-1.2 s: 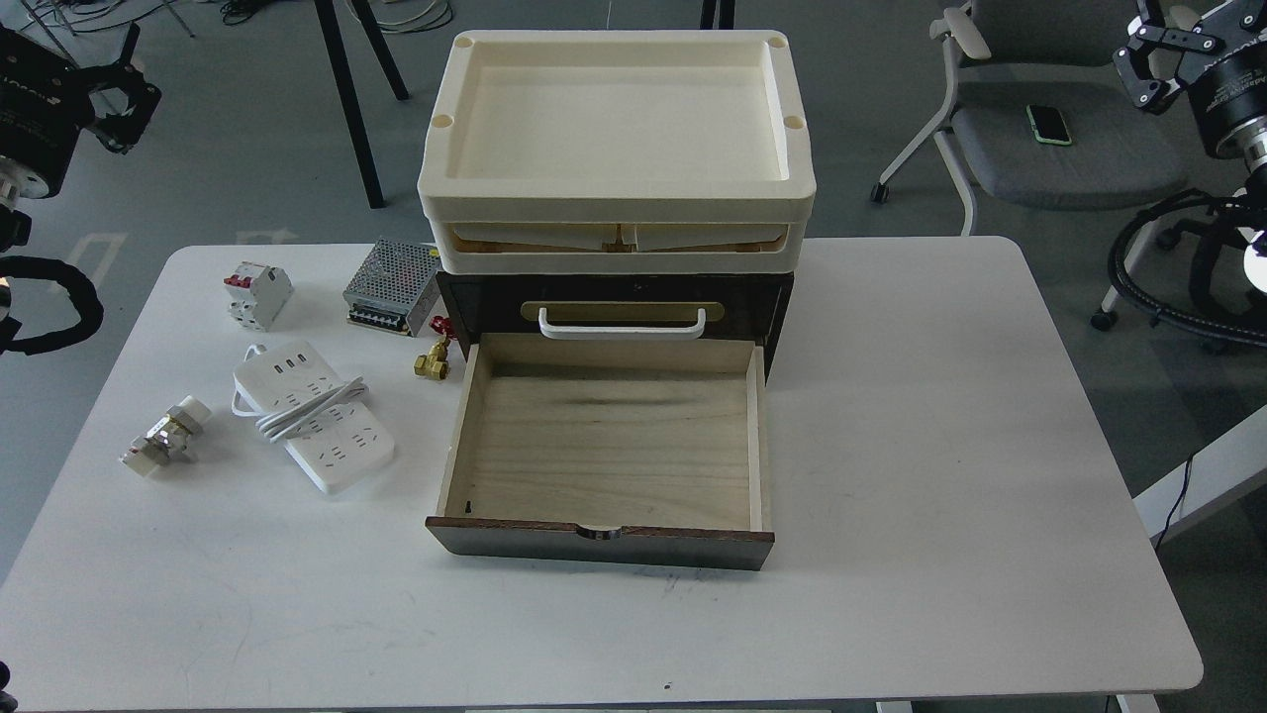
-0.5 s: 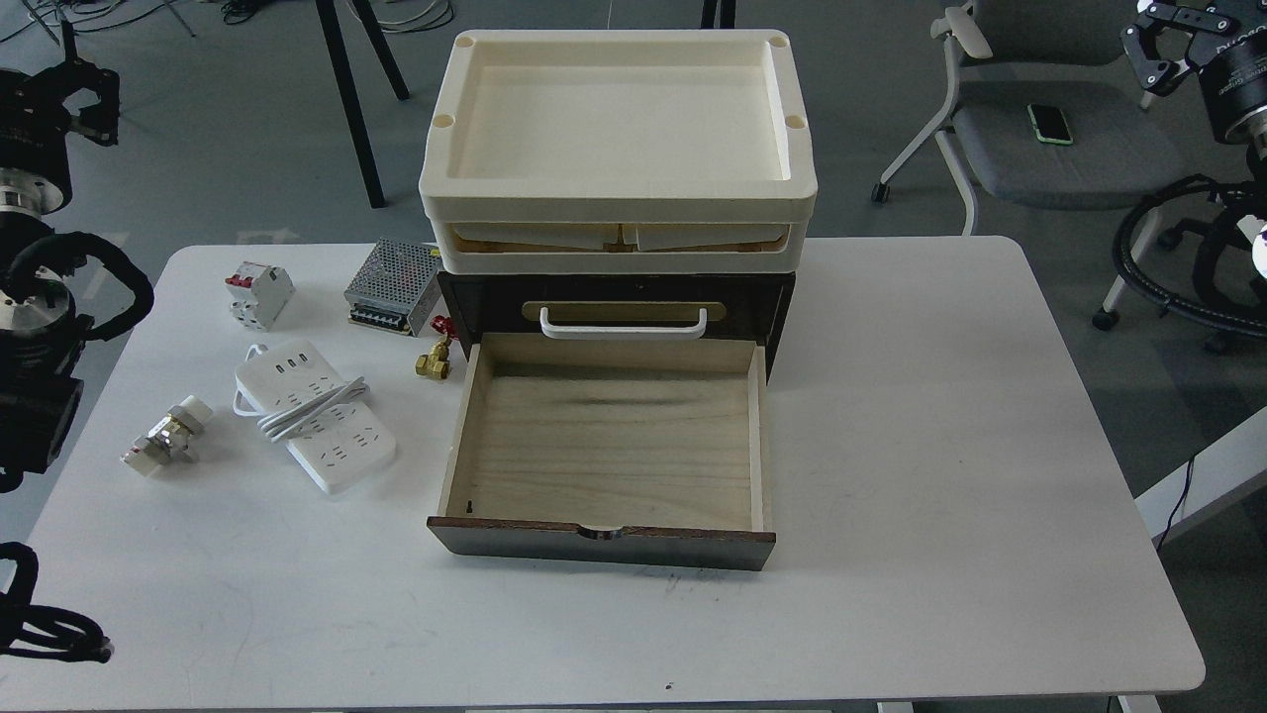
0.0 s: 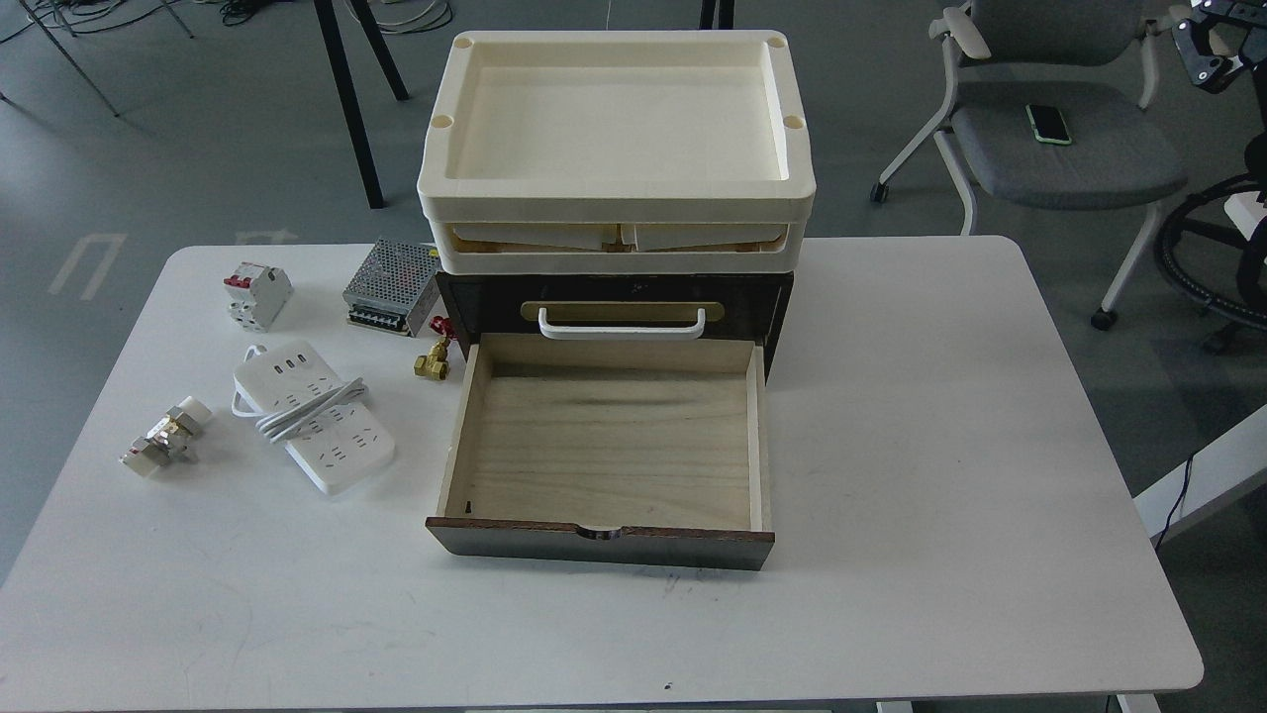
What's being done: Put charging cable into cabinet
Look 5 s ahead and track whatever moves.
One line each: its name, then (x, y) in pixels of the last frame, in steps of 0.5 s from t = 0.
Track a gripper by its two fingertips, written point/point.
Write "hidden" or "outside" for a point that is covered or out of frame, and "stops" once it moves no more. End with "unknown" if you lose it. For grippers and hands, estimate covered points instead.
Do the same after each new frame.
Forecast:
white power strip with cable: (313, 418) (313, 418) (313, 418) (313, 418) (313, 418) (313, 418) (313, 418) (313, 418) (317, 418) (316, 407) (472, 419)
robot's left gripper: outside (194, 51)/(139, 48) (176, 258)/(98, 227) (202, 318)/(126, 291) (346, 367)/(287, 336) (359, 404)/(301, 373) (358, 407)/(308, 381) (345, 402)/(316, 386) (333, 408)/(333, 408) (269, 337)/(269, 337) (462, 382)/(462, 382)
robot's right gripper: outside outside outside outside/(1242, 11) outside/(1240, 40) outside/(1240, 51) outside/(1248, 55) outside/(1253, 64) outside/(1255, 67) outside/(1264, 72) outside/(1265, 80)

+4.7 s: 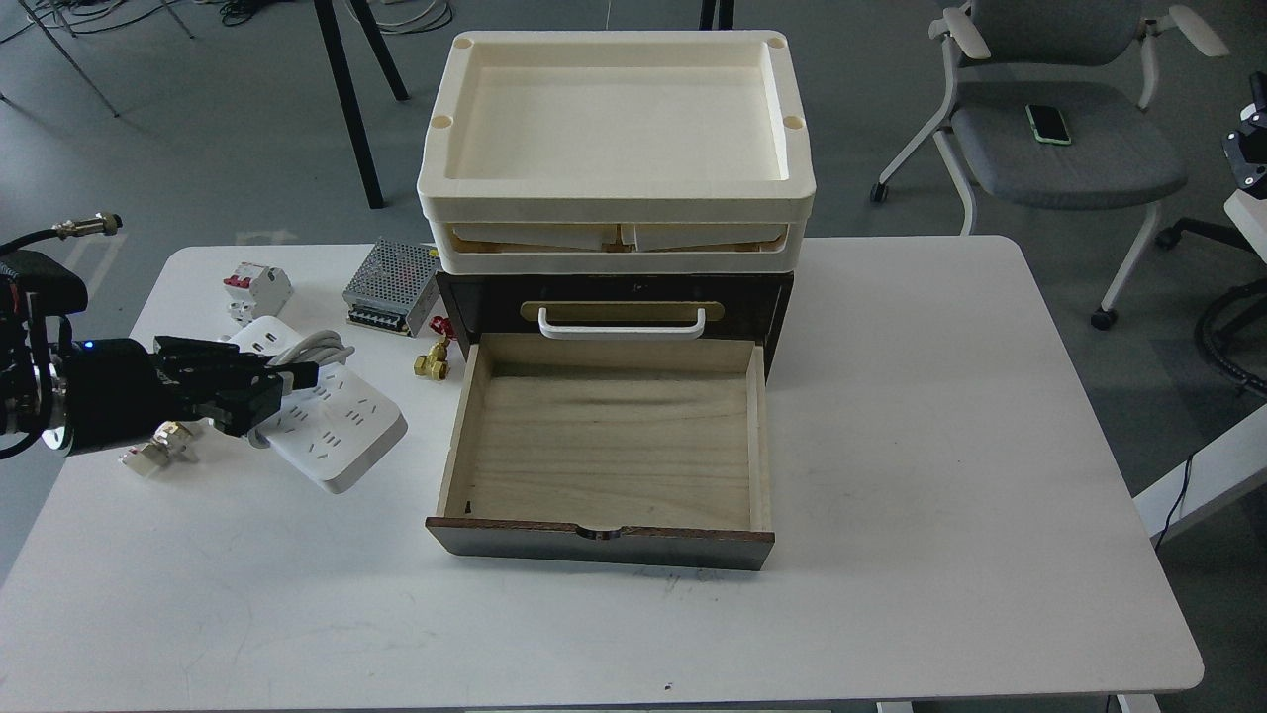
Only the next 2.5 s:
white power strip with cable: (315, 402) (541, 427) (582, 427) (593, 434) (609, 445) (618, 452)
robot's left gripper: (301, 359)/(301, 359) (540, 386)/(540, 386) (572, 382)/(572, 382) (586, 390)/(554, 410) (543, 382)/(511, 411) (275, 115)/(323, 193)
robot's right gripper: outside/(1265, 72) outside outside outside outside outside/(1202, 79)

